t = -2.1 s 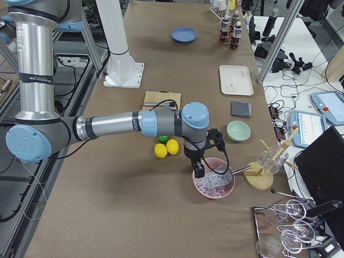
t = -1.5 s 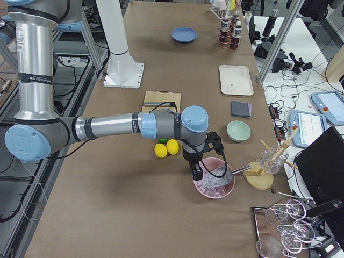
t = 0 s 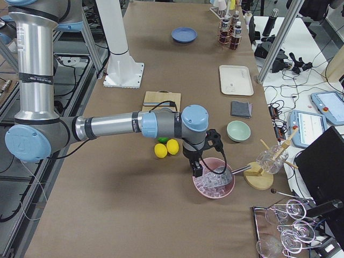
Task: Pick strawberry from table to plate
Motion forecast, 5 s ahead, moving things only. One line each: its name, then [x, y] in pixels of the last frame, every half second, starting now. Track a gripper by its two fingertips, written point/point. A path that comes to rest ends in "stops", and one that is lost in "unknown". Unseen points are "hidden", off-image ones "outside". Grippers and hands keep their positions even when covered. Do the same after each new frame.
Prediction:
blue plate: [184, 35] [184, 35] [184, 35] [184, 35] [184, 35] [184, 35] [184, 35] [184, 35] [184, 35] [186, 36] [187, 45]
right gripper: [198, 177]/[197, 173] [197, 177]/[197, 173] [197, 177]/[196, 173] [196, 177]/[196, 172] [195, 175]/[195, 171] [193, 174]/[193, 170] [194, 171]/[194, 167] [195, 169]/[195, 165] [195, 168]/[195, 165] [203, 153]/[202, 150] [206, 140]/[204, 137]
left gripper: outside outside outside outside outside [188, 19]/[188, 17] [188, 25]/[188, 23] [187, 29]/[187, 27] [187, 30]/[187, 28] [187, 30]/[187, 29] [185, 39]/[185, 37]

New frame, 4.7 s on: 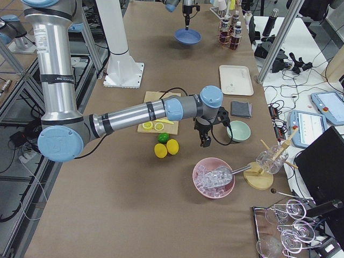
blue plate: [188, 37] [187, 51] [185, 63] [181, 69] [177, 74] stops
red strawberry: hidden hidden [199, 123] [199, 123] [199, 123] [201, 116] [200, 106] [186, 86] [178, 77] [175, 76] [172, 75]
right gripper: [206, 147]/[205, 144] [205, 135]/[204, 132] [204, 128]/[203, 124] [203, 127]/[202, 124] [201, 126]/[202, 123] [201, 118]/[204, 116] [199, 107]/[203, 105] [185, 88]/[188, 86] [178, 78]/[179, 77] [177, 78]/[177, 76] [177, 78]/[176, 76]
left gripper: [187, 31]/[187, 29] [184, 45]/[184, 44] [181, 56]/[181, 55] [178, 61]/[177, 59] [174, 65]/[174, 63] [176, 62]/[175, 60] [179, 57]/[178, 55] [185, 43]/[185, 41] [188, 36]/[188, 34] [188, 34]/[188, 32] [188, 32]/[188, 30]

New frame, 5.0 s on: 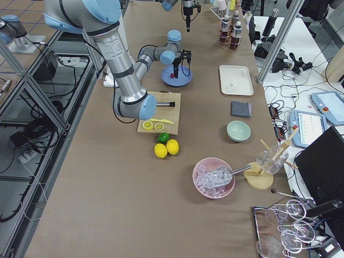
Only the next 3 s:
right gripper: [176, 78]/[176, 76] [193, 104]/[195, 102] [204, 130]/[208, 128] [205, 158]/[207, 154] [206, 185]/[207, 181] [207, 189]/[207, 185] [207, 189]/[208, 184]
left gripper: [188, 32]/[188, 31] [187, 19]/[187, 17] [187, 10]/[187, 9] outside outside outside outside

